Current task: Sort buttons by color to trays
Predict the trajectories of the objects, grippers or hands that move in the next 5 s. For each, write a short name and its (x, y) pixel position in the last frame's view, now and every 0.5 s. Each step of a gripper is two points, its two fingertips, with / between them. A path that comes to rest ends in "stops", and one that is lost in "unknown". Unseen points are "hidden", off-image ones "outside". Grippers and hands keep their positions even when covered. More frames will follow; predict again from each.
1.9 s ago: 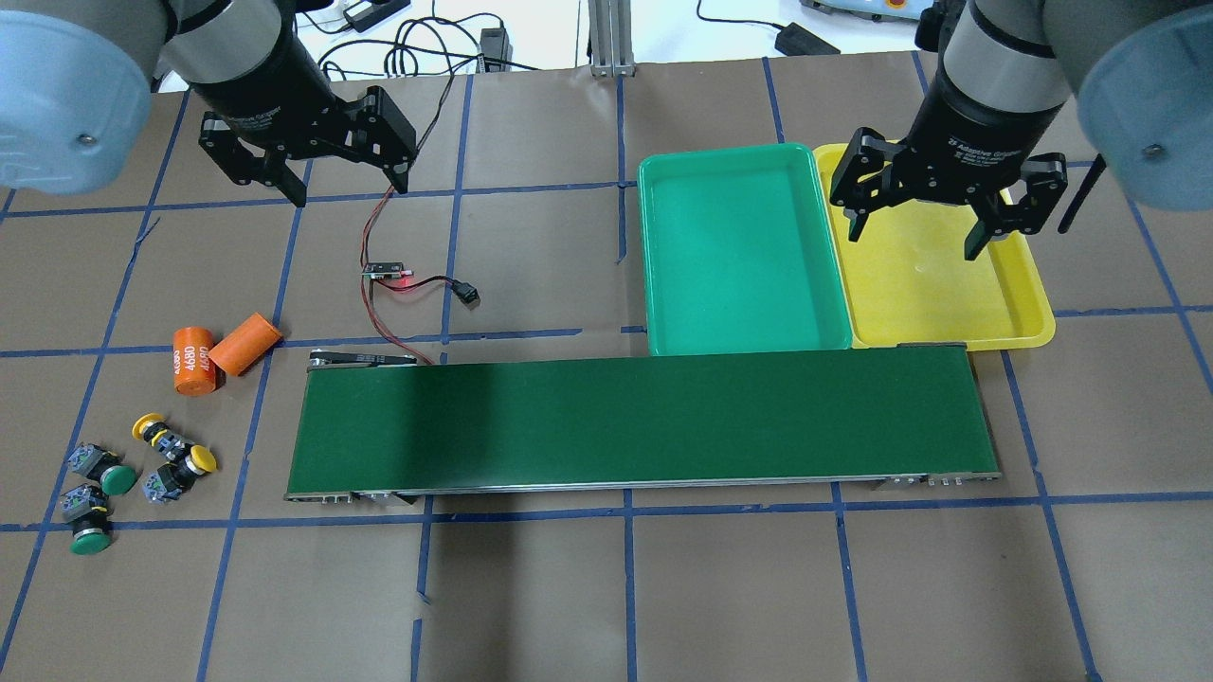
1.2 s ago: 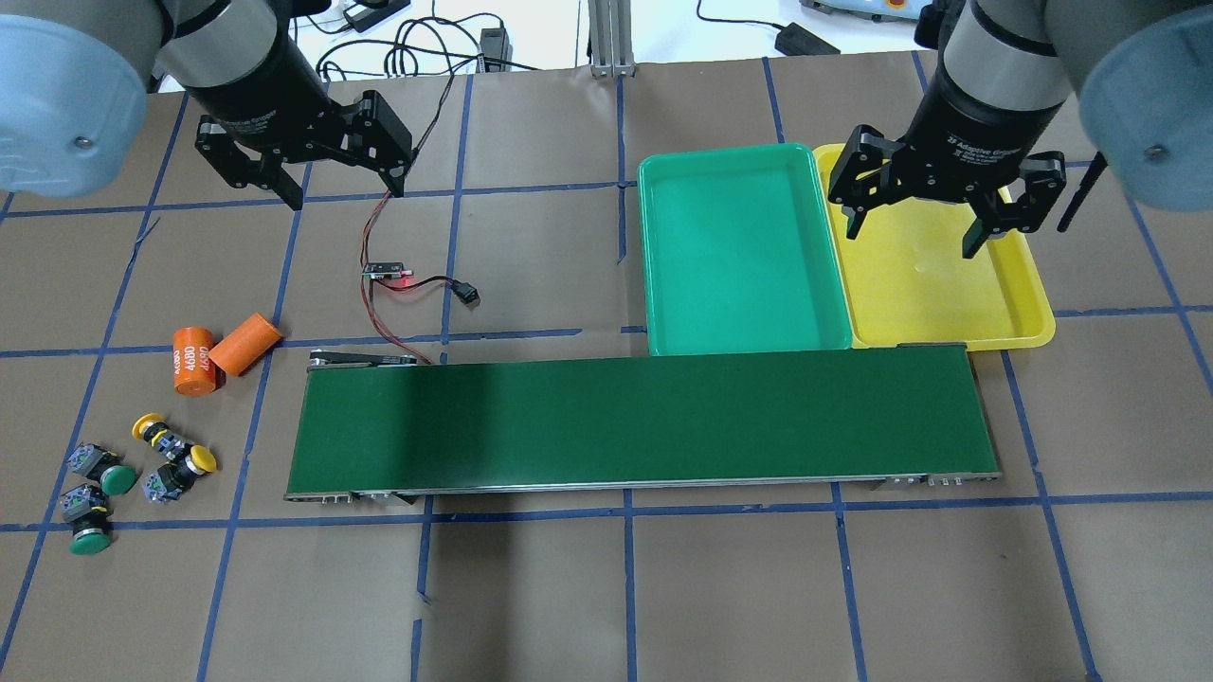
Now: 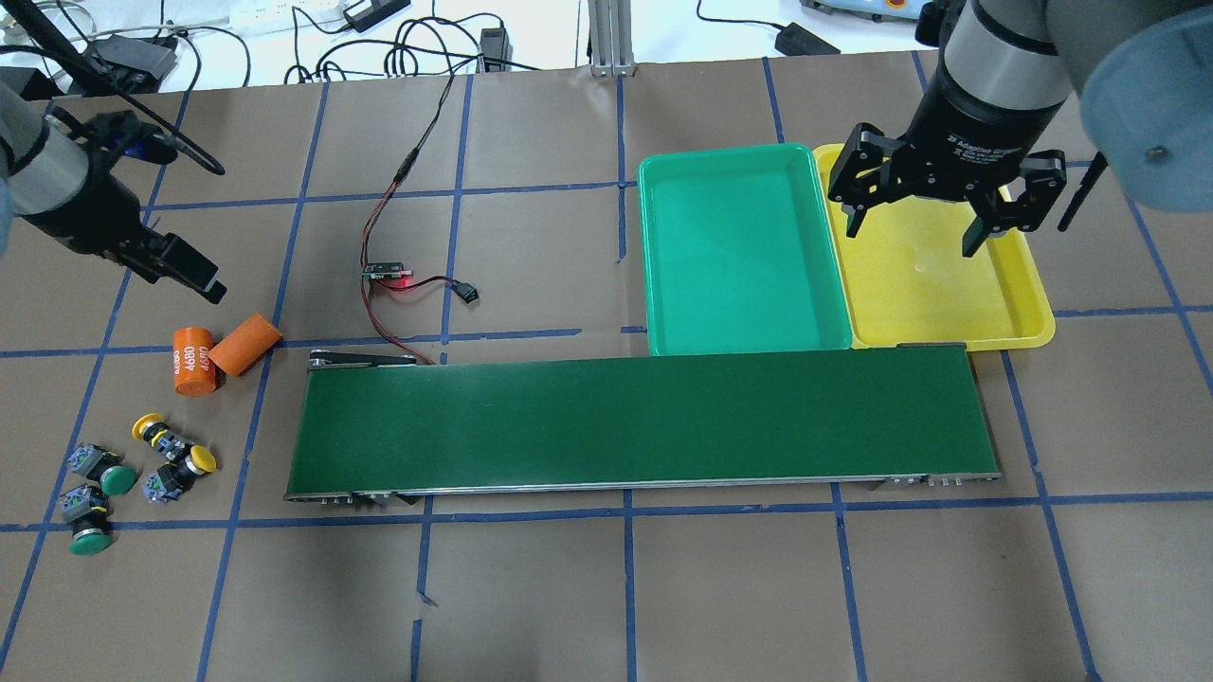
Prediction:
plain orange cylinder: (245, 345) (245, 345) (248, 347) (272, 347) (297, 347) (346, 364) (392, 392) (421, 417) (436, 419) (449, 419) (464, 419)
robot's left gripper: (185, 289)/(237, 313) (228, 329)/(263, 366) (234, 340)/(263, 377) (231, 338)/(246, 363) (265, 339)/(272, 372) (341, 351)/(338, 389) (397, 384)/(394, 425) (390, 366)/(388, 438) (266, 332)/(285, 399) (164, 355)/(210, 395) (160, 369)/(215, 380)

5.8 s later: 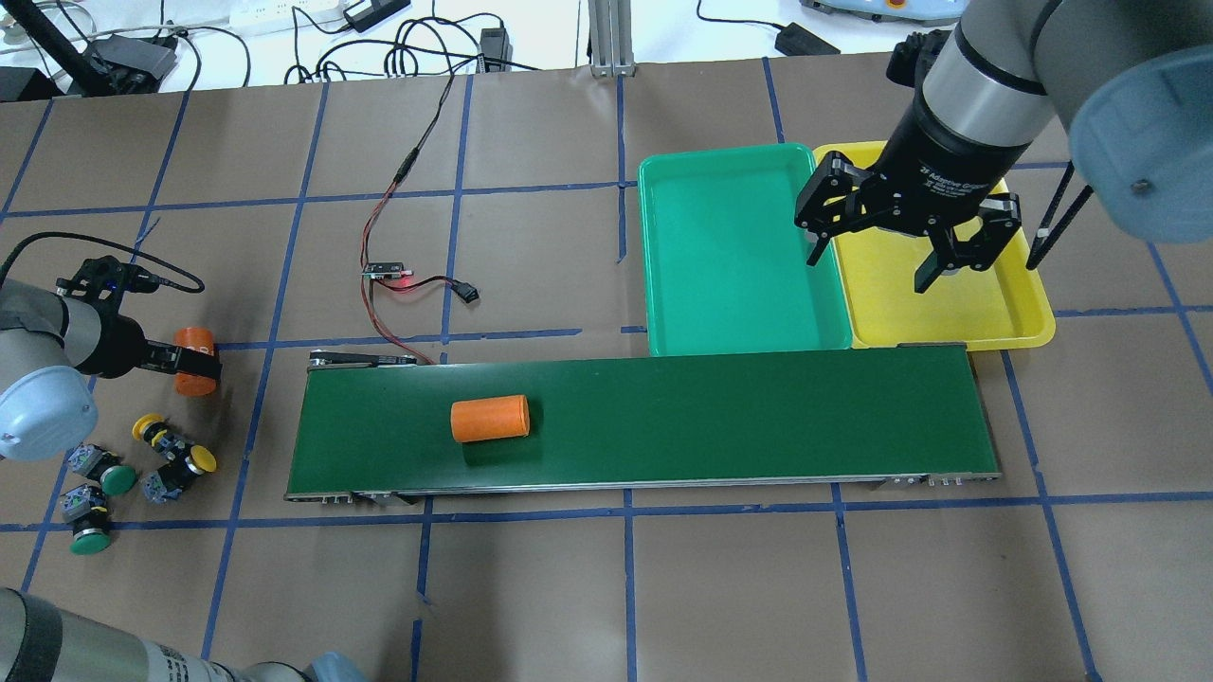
plain orange cylinder: (489, 419) (504, 418) (519, 417) (534, 417) (550, 417) (565, 416) (581, 415) (595, 415) (606, 415) (622, 414) (642, 413)
orange cylinder marked 4680: (193, 360) (184, 358) (197, 328) (268, 313) (368, 335) (429, 375) (439, 406) (449, 413) (459, 413) (474, 412) (492, 411)
robot's left gripper: (168, 359)/(223, 367) (178, 349)/(210, 355) (197, 318)/(226, 329) (271, 301)/(295, 321) (388, 320)/(401, 350) (444, 358)/(444, 394) (449, 392)/(446, 431) (412, 358)/(414, 427) (305, 332)/(314, 398) (195, 360)/(202, 423) (146, 383)/(159, 441)
robot's right gripper: (817, 257)/(915, 281) (831, 255)/(932, 277) (831, 253)/(931, 275) (836, 247)/(936, 269) (842, 242)/(942, 265) (845, 236)/(945, 260) (845, 233)/(946, 256) (844, 237)/(944, 256) (854, 243)/(957, 259) (857, 268)/(961, 283) (862, 260)/(968, 275)

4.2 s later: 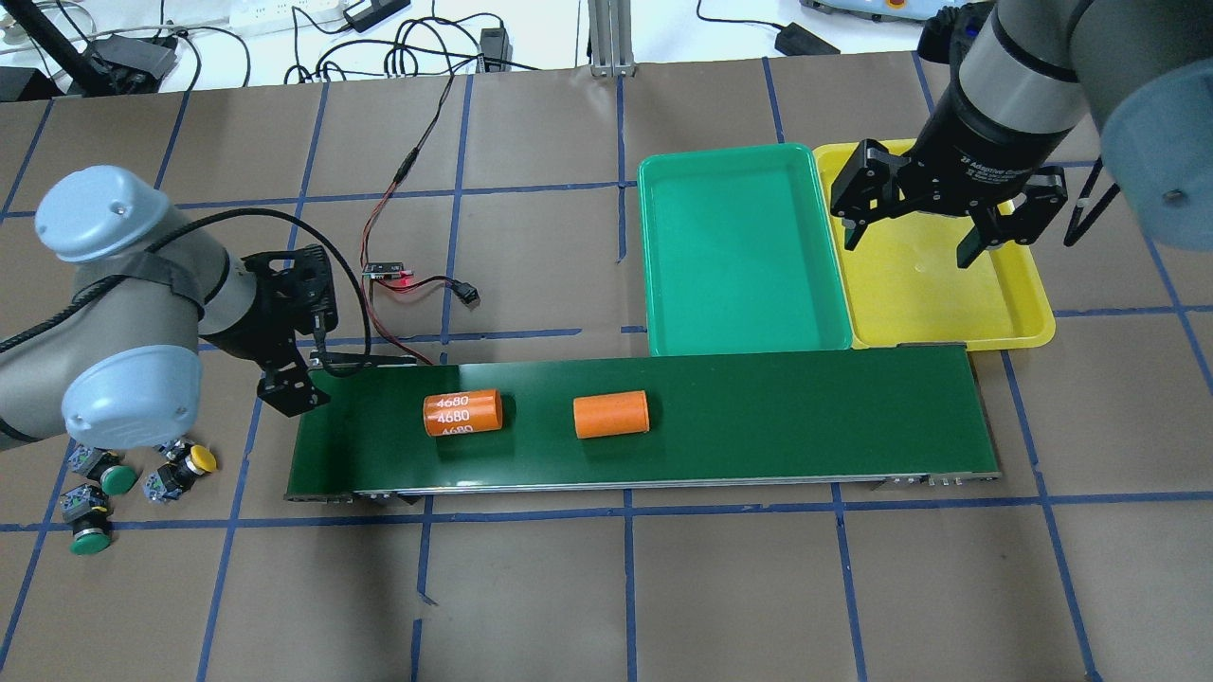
plain orange cylinder: (610, 415) (630, 414) (648, 413) (664, 413) (680, 411) (695, 411) (710, 411) (725, 411) (742, 409) (759, 409) (775, 407)
orange cylinder marked 4680: (462, 413) (481, 412) (498, 411) (513, 411) (528, 411) (543, 410) (558, 410) (573, 409) (591, 407) (607, 407) (623, 407)
yellow push button: (161, 438) (161, 438) (161, 438) (161, 438) (161, 438) (165, 435) (170, 431) (174, 428) (181, 412) (241, 377) (367, 375)
robot's left gripper: (262, 338)/(266, 404) (163, 368)/(174, 429) (147, 392)/(159, 449) (155, 403)/(166, 459) (165, 407)/(174, 464) (165, 407)/(174, 463) (166, 408)/(175, 460) (176, 424)/(180, 446) (173, 413)/(176, 434) (237, 370)/(236, 393) (356, 365)/(358, 389)

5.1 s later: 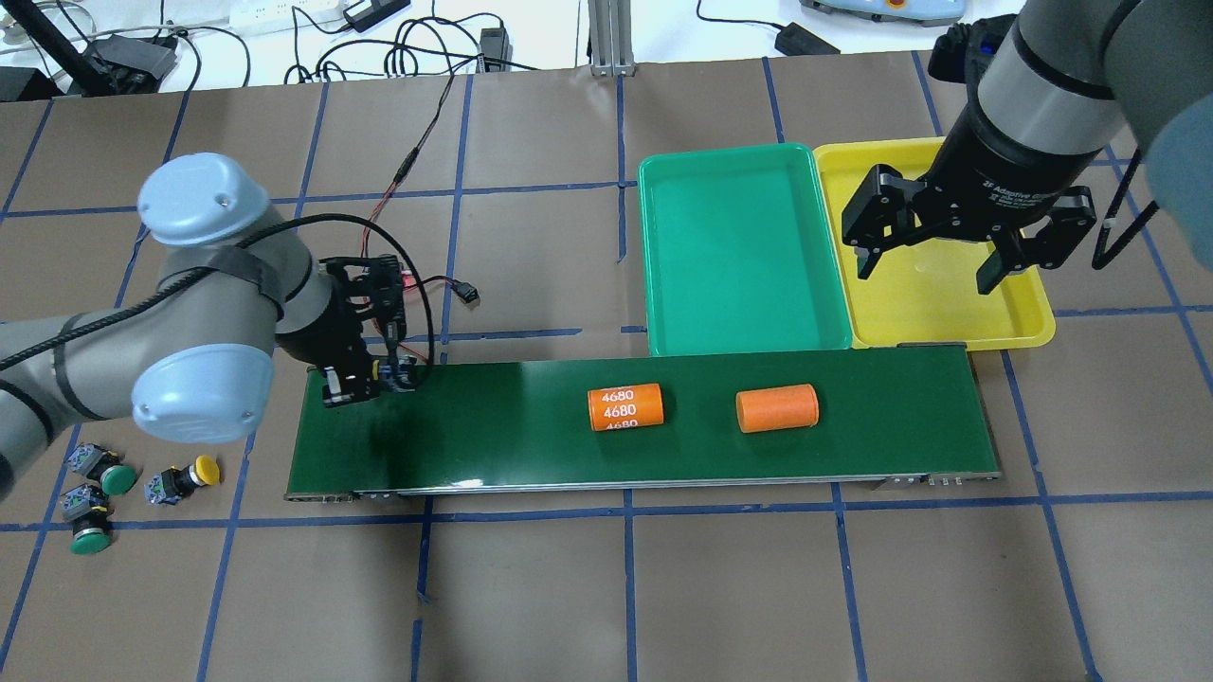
plain orange cylinder: (777, 407) (789, 407) (811, 407) (827, 406) (843, 405) (861, 405) (878, 404) (895, 404) (912, 402) (930, 402) (944, 402)
orange cylinder marked 4680: (625, 407) (637, 406) (659, 405) (675, 405) (690, 404) (707, 404) (725, 404) (742, 402) (758, 402) (775, 401) (789, 400)
yellow push button: (383, 375) (450, 388) (475, 412) (491, 413) (507, 413) (523, 412) (539, 411) (555, 411) (571, 410) (588, 409) (601, 409)
yellow push button: (182, 481) (182, 481) (182, 481) (182, 481) (182, 481) (182, 481) (182, 481) (180, 458) (209, 405) (314, 374) (413, 382)
robot's left gripper: (373, 368)/(375, 392) (455, 386)/(458, 411) (432, 388)/(448, 444) (309, 368)/(329, 425) (171, 400)/(192, 454) (170, 434)/(187, 488) (184, 445)/(195, 496) (195, 458)/(198, 479) (210, 396)/(211, 418) (321, 350)/(319, 374) (444, 372)/(445, 397)
robot's right gripper: (866, 269)/(975, 283) (867, 271)/(976, 285) (867, 271)/(976, 285) (868, 269)/(977, 283) (873, 270)/(983, 284) (877, 280)/(988, 293) (876, 279)/(987, 292) (875, 276)/(986, 289) (876, 271)/(986, 284) (871, 301)/(979, 315) (868, 324)/(975, 338)

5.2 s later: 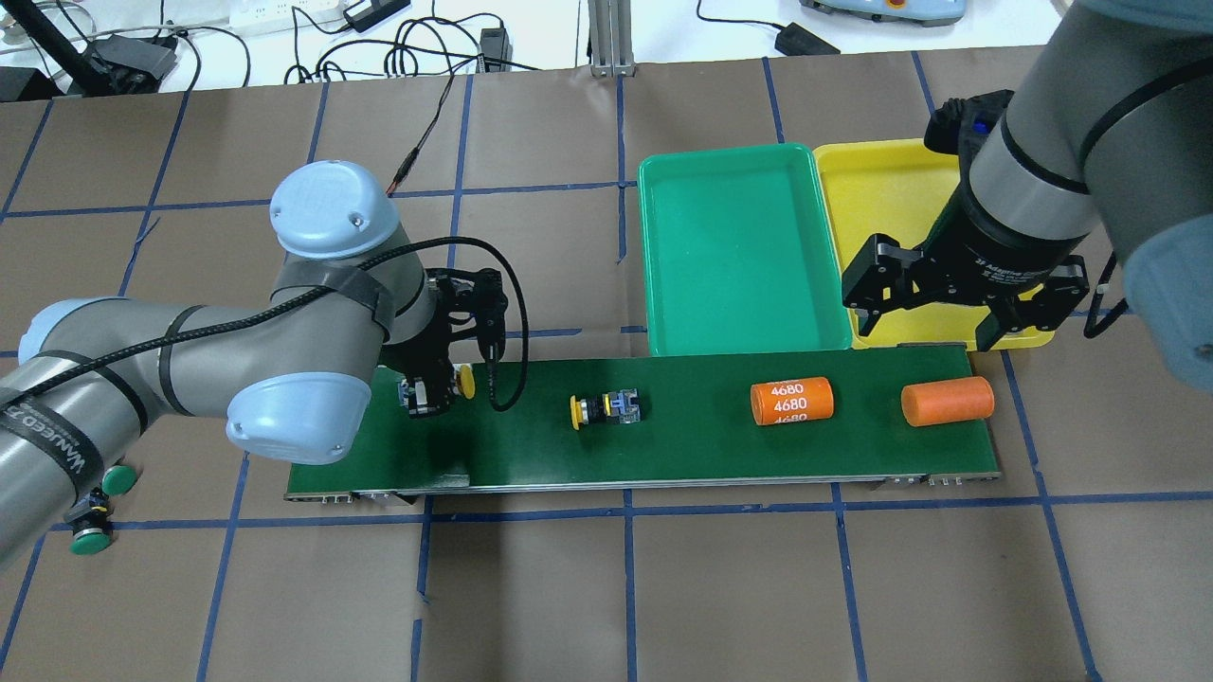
plain orange cylinder: (948, 402) (969, 400) (1005, 391) (1053, 389) (1095, 410) (1129, 430) (1148, 444) (1152, 447) (1152, 447) hidden (1152, 447)
orange cylinder marked 4680: (792, 400) (812, 400) (830, 399) (846, 398) (861, 398) (876, 397) (889, 396) hidden (923, 394) hidden (962, 392)
yellow push button: (605, 409) (626, 408) (642, 407) (657, 407) (671, 406) (686, 405) (702, 405) (716, 405) (733, 404) (751, 397) (783, 364)
yellow push button: (438, 388) (474, 403) (493, 405) (508, 405) (523, 405) (538, 404) (552, 404) (567, 403) (583, 402) (600, 402) (617, 401)
green push button: (102, 468) (102, 468) (102, 468) (102, 468) (102, 468) (102, 465) (103, 456) (110, 426) (144, 377) (259, 355) (392, 375)
robot's left gripper: (463, 381)/(465, 407) (433, 373)/(446, 428) (281, 355)/(310, 407) (146, 397)/(167, 449) (101, 427)/(110, 485) (107, 436)/(115, 493) (114, 427)/(123, 481) (128, 420)/(133, 454) (162, 366)/(159, 400) (276, 336)/(277, 372) (411, 359)/(420, 396)
robot's right gripper: (863, 323)/(968, 338) (863, 323)/(967, 338) (864, 317)/(967, 347) (859, 299)/(942, 361) (851, 301)/(893, 380) (804, 316)/(831, 395) (760, 336)/(783, 409) (750, 349)/(773, 418) (750, 358)/(772, 424) (758, 396)/(772, 434) (783, 351)/(795, 374)

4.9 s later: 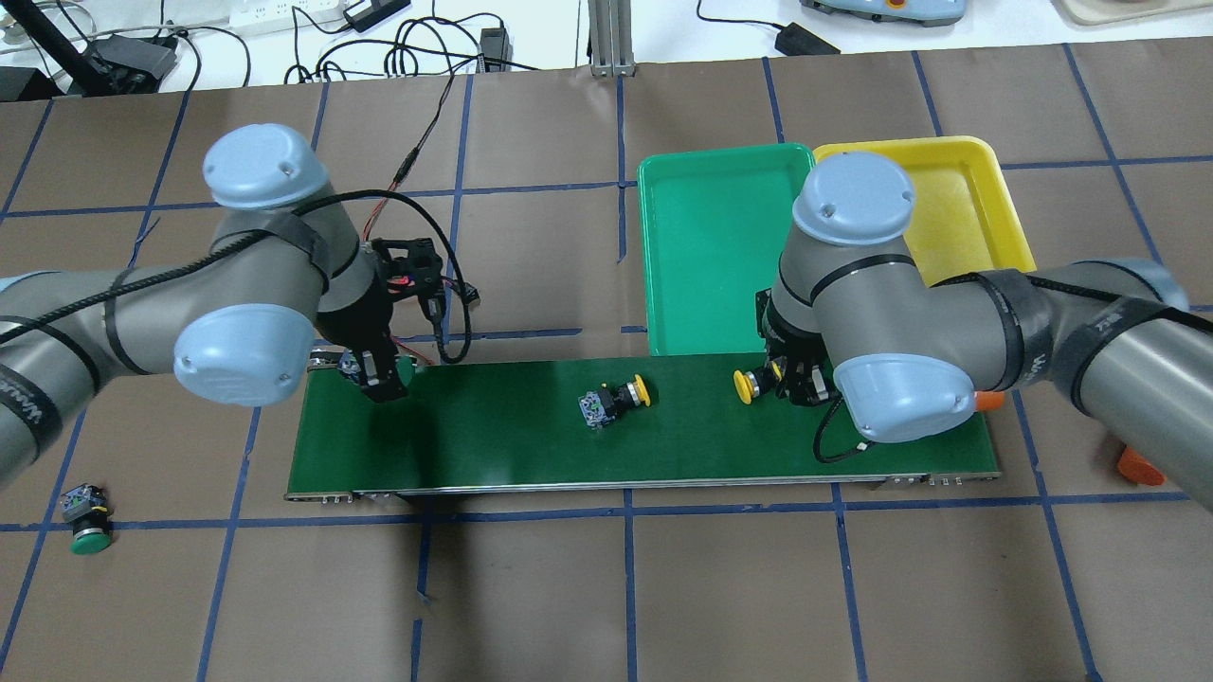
orange cylinder marked 4680: (959, 392) (978, 392) (1017, 391) (1056, 390) stops
yellow push button: (768, 379) (852, 300) (887, 303) (922, 306) (929, 307) (929, 307) hidden hidden (929, 307) hidden hidden
yellow push button: (614, 402) (630, 400) (646, 400) (662, 400) (677, 398) (694, 398) (710, 397) (726, 396) (741, 396) (752, 396) (775, 394)
green push button: (379, 368) (449, 405) (465, 406) (480, 407) (497, 407) (512, 407) (528, 407) (544, 406) (558, 405) (568, 405) (592, 405)
green push button: (87, 519) (87, 519) (87, 519) (87, 519) (87, 519) (87, 519) (84, 521) (80, 524) (75, 527) stops
robot's left gripper: (391, 353)/(397, 390) (463, 390)/(476, 429) (397, 365)/(422, 423) (247, 376)/(264, 435) (112, 437)/(139, 487) (63, 478)/(115, 502) (68, 509)/(130, 513) (82, 520)/(119, 522) (85, 521)/(111, 523) (47, 521)/(107, 525) (58, 525)/(108, 529)
robot's right gripper: (777, 368)/(787, 392) (868, 286)/(881, 309) (938, 272)/(954, 292) (938, 246)/(975, 293) (939, 227)/(983, 286) (944, 221)/(992, 289) (920, 281)/(973, 358) (851, 318)/(893, 391) (803, 321)/(838, 388) (787, 330)/(822, 395) (781, 347)/(816, 408)

